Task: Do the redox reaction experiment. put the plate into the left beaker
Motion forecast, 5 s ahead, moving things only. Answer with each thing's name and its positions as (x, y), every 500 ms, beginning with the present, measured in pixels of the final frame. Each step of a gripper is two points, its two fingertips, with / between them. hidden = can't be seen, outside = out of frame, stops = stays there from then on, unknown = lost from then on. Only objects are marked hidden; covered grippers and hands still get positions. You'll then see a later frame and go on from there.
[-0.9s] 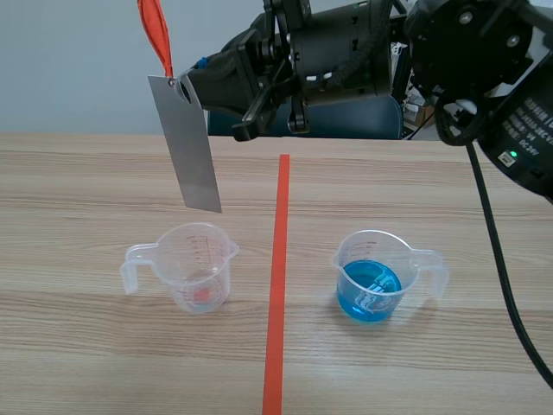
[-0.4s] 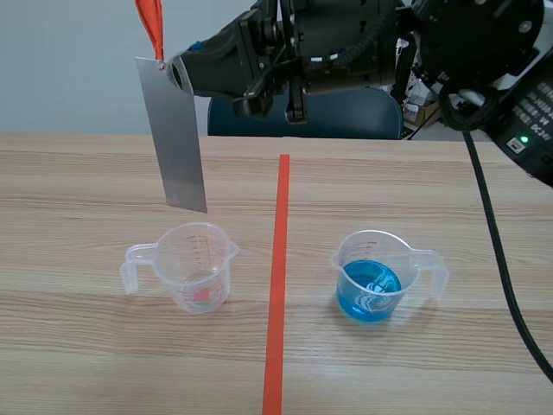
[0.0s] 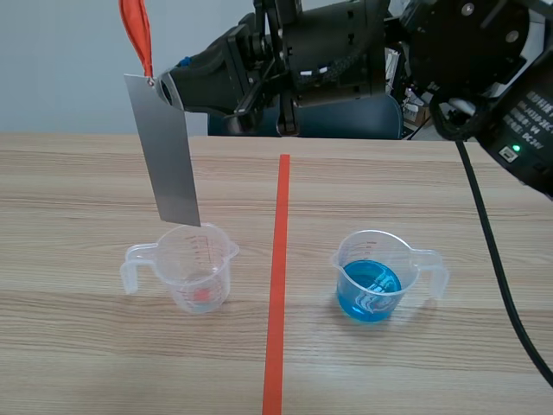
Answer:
metal plate with red loop: (164, 147) (162, 143) (166, 163) (170, 191) (175, 219) (179, 246) (189, 243) (198, 240) (198, 228) (194, 215) (194, 212)
clear plastic beaker: (189, 266) (189, 266) (189, 266) (189, 267) (188, 267) (188, 267) (188, 263) (188, 258) (187, 244) (184, 227) (184, 223)
robot's right gripper: (169, 87)/(170, 87) (166, 85)/(167, 85) (168, 113)/(168, 112) (183, 147)/(183, 147) (180, 180)/(180, 180) (182, 216)/(182, 216) (178, 215)/(179, 215) (184, 222)/(221, 168) stops

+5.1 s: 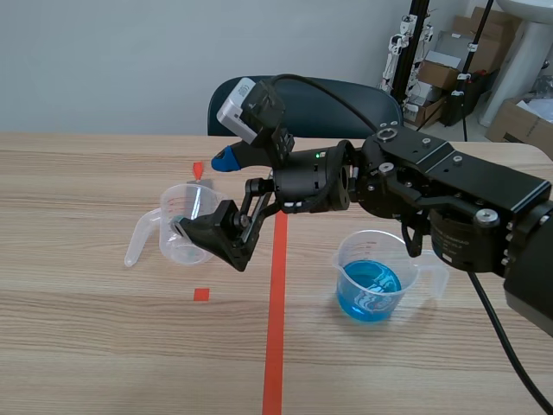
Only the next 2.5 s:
robot's right gripper: (182, 219)/(219, 166) (182, 219)/(219, 166) (184, 223)/(220, 168) (182, 236)/(218, 180) stops

